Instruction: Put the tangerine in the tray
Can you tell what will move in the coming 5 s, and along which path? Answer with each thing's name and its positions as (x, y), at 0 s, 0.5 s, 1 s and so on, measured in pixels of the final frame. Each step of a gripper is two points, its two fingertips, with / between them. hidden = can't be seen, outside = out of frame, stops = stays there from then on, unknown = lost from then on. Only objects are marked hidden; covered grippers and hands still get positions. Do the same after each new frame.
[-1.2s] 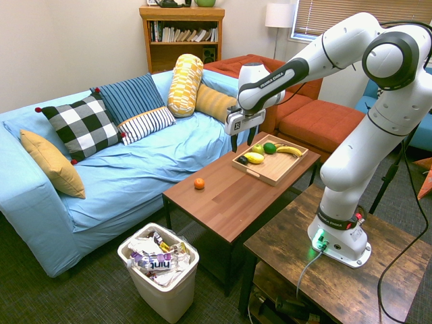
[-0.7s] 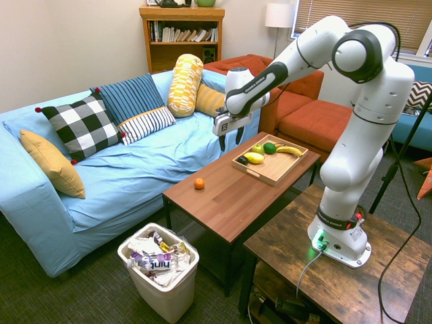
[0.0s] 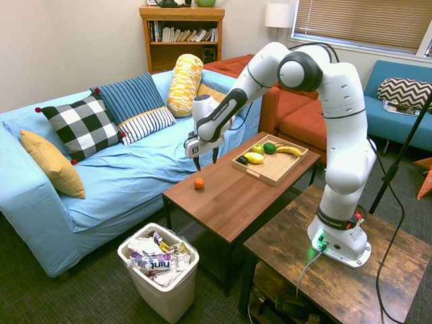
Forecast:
orange tangerine: (199, 184) (199, 184) (199, 184) (199, 184) (199, 183) (208, 168) (234, 146) (263, 148) (275, 157) (276, 163) (275, 164)
robot gripper: (199, 171)/(214, 163) (197, 178)/(211, 170) (194, 184)/(208, 177) (193, 188)/(207, 182) (194, 188)/(205, 184) (205, 172)/(213, 169) (231, 150)/(239, 147) (259, 152)/(267, 149) (271, 161)/(279, 158) (272, 166)/(281, 164) (271, 168)/(281, 165)

